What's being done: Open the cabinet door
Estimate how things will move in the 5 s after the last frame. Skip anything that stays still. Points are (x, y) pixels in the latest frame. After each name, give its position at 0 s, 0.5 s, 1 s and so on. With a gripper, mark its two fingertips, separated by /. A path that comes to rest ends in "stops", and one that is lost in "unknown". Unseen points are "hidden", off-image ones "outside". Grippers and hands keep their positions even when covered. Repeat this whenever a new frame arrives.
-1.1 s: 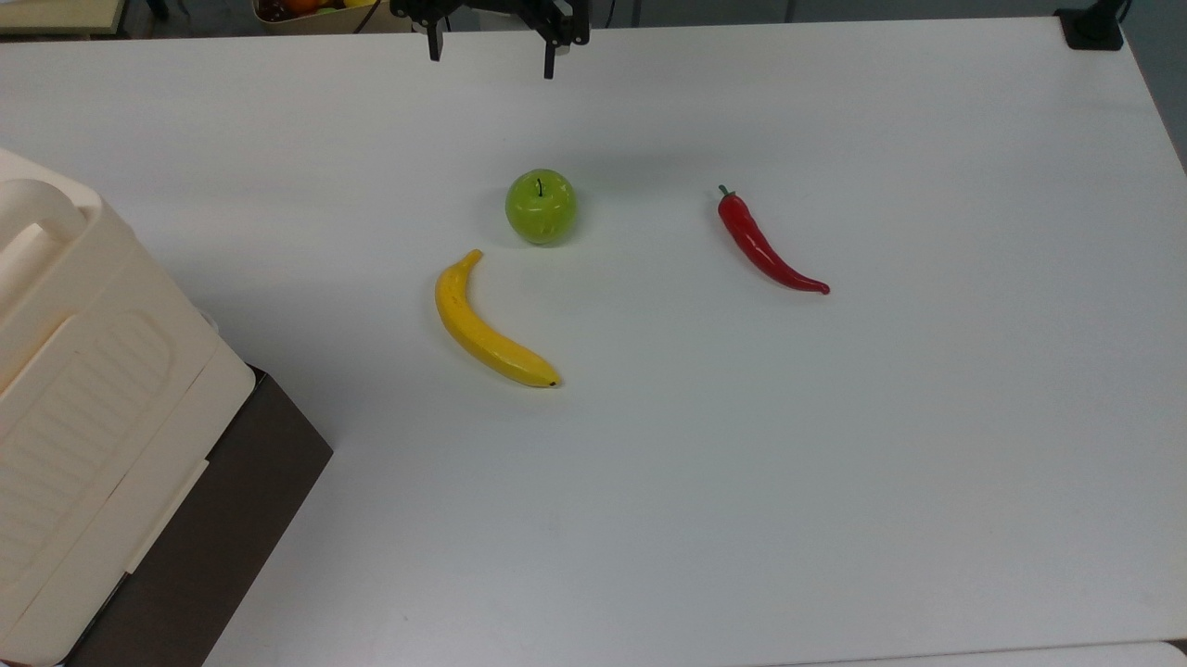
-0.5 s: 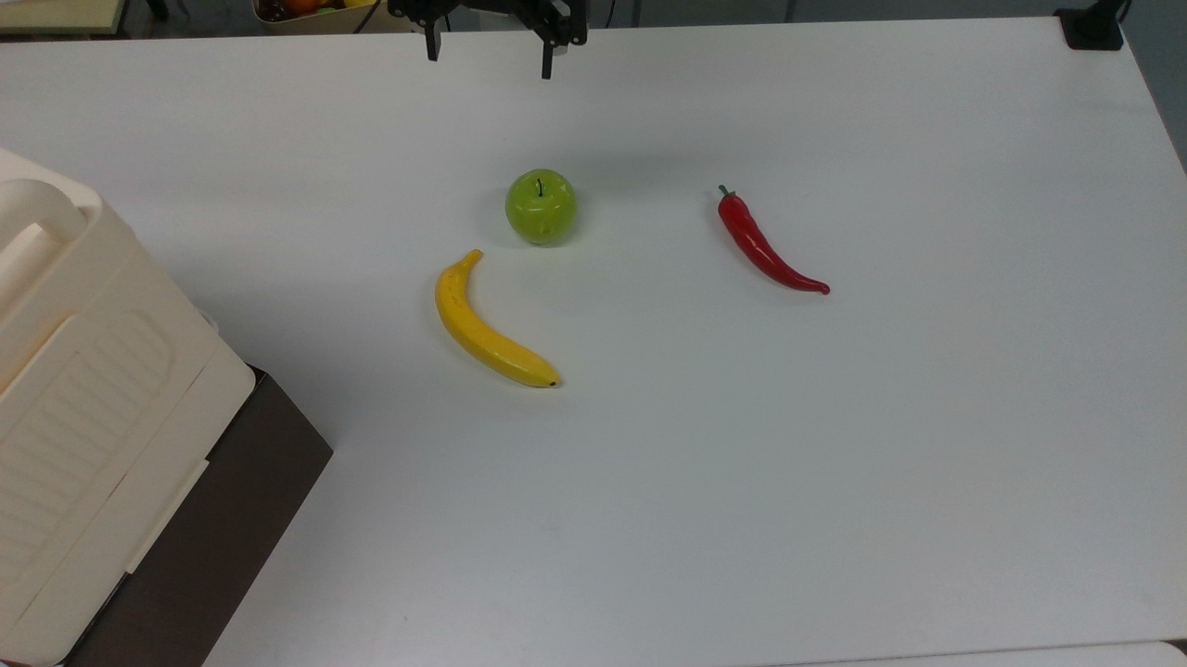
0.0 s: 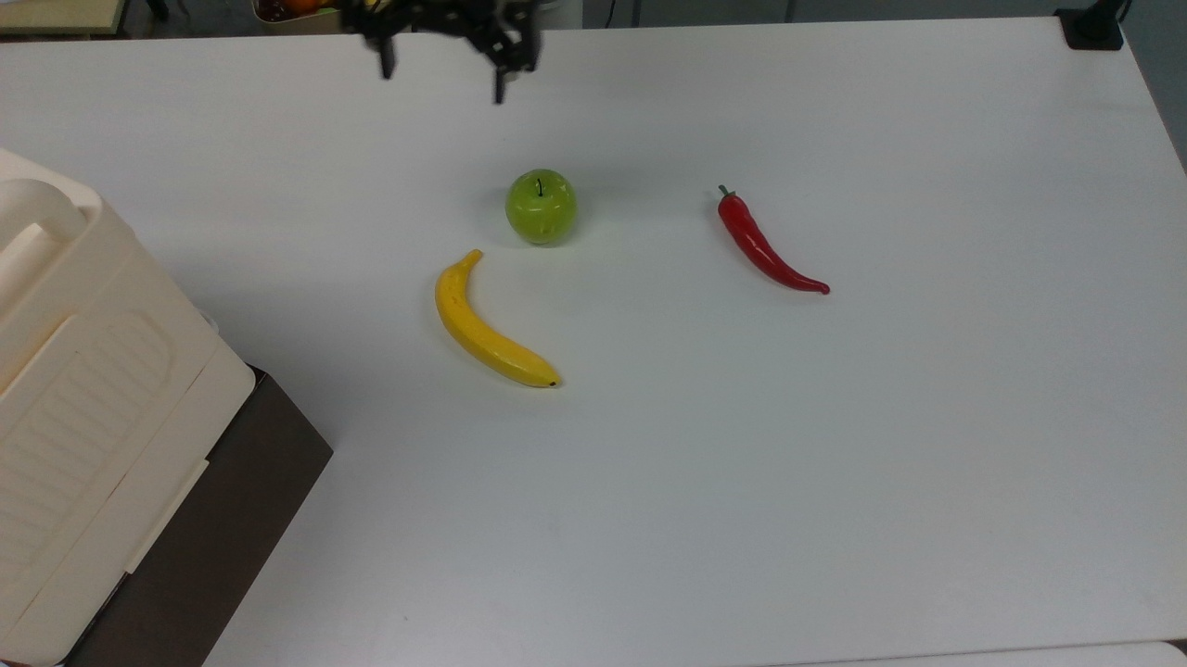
gripper: (392, 79)/(493, 101) (239, 127)/(336, 161) (130, 159)/(226, 200) (93, 215)/(192, 256) (112, 251)/(170, 275) (129, 265)/(157, 276) (139, 269)/(157, 276) (161, 243)/(178, 250) (168, 204)/(218, 227) (121, 113)/(226, 158) (70, 82)/(183, 127)

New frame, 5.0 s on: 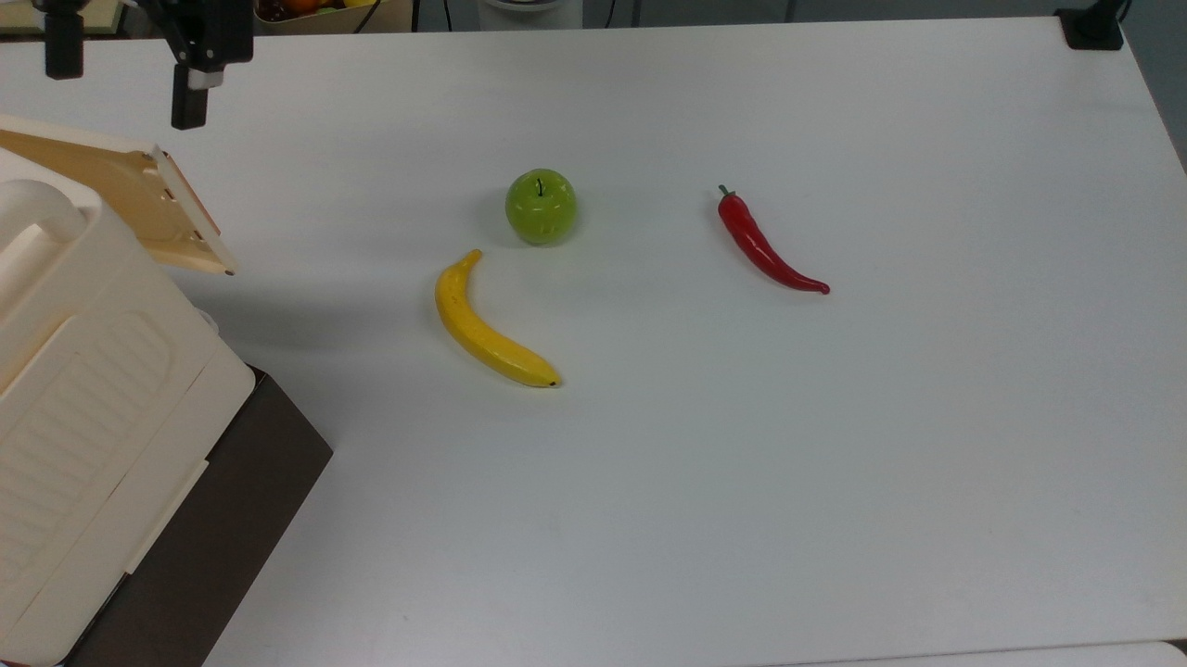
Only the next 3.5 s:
cream cabinet door: (98, 193) (100, 189) (101, 175) (97, 101) (54, 66) (24, 50) (5, 41) (0, 37)
gripper: (71, 82)/(184, 128) (60, 139)/(176, 182) (75, 154)/(185, 199) (107, 96)/(220, 139) (177, 102)/(287, 138) (360, 131)/(464, 148) (432, 100)/(532, 110) (433, 83)/(532, 91)

